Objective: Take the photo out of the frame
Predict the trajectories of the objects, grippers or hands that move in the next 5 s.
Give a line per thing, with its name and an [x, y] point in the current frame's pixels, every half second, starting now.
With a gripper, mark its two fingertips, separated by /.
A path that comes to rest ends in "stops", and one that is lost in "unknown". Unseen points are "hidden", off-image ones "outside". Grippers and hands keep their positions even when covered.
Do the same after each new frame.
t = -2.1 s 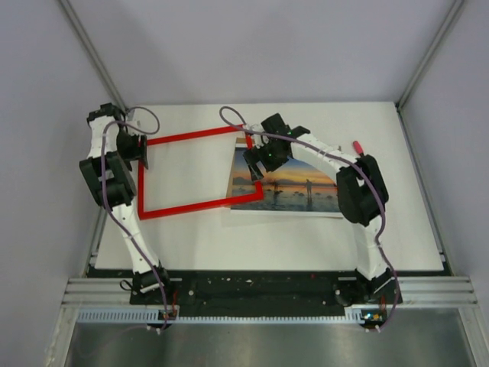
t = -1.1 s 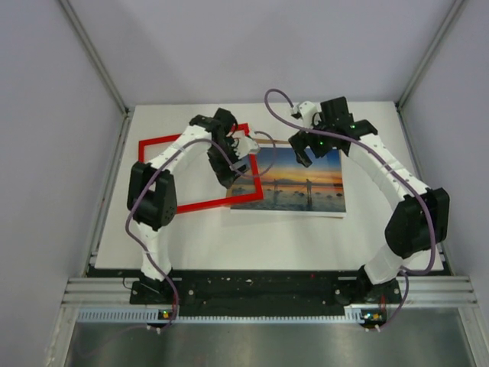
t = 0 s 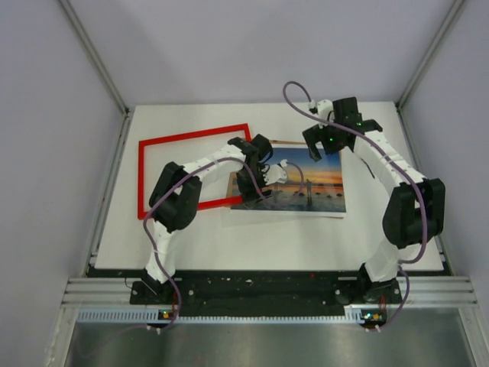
sunset photo print: [288, 179] [288, 179] [288, 179] [288, 179] [288, 179] [288, 179] [289, 178] [289, 178] [298, 173] [326, 166] [342, 149]
brown backing board: [286, 177] [286, 177] [286, 177] [286, 177] [286, 177] [286, 177] [286, 177] [287, 177] [295, 175] [300, 174] [300, 174]
robot's right gripper: [312, 155]/[334, 143] [334, 156]/[353, 157] [330, 177]/[344, 181] [330, 180]/[342, 184] [332, 181]/[345, 185] [332, 184]/[343, 188] [336, 184]/[340, 185] [342, 185]/[342, 185] [352, 160]/[352, 160] [363, 143]/[363, 143] [379, 106]/[379, 106]

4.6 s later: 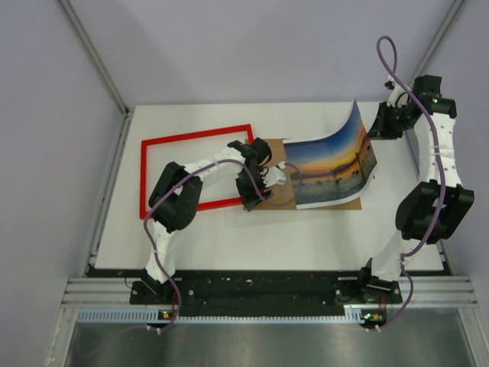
sunset photo print: [333, 165] [345, 144] [354, 125] [337, 137] [317, 156] [324, 182] [323, 185] stops
robot's left gripper: [246, 196]/[251, 210] [246, 189]/[253, 209] [246, 170]/[255, 190] [246, 154]/[258, 173] [248, 147]/[261, 165] [249, 147]/[263, 165] [250, 150]/[264, 167] [249, 151]/[263, 169] [227, 129]/[244, 146] [166, 125]/[193, 133] [124, 138]/[158, 142]
robot's right gripper: [367, 138]/[367, 138] [375, 106]/[375, 106] [369, 90]/[369, 90] [343, 86]/[343, 86] [357, 119]/[357, 119] [376, 158]/[376, 158] [374, 177]/[374, 177] [366, 182]/[386, 185] [368, 171]/[395, 173] [374, 150]/[406, 148] [403, 132]/[447, 130]

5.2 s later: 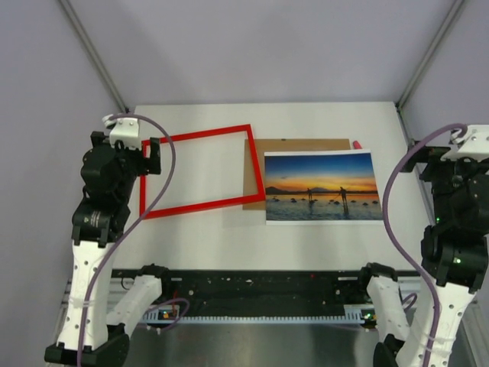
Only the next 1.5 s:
robot's left gripper: [119, 143]/[155, 147] [112, 152]/[149, 154] [114, 155]/[150, 157] [115, 155]/[151, 157]
robot's right gripper: [414, 137]/[461, 138] [431, 150]/[487, 154] stops

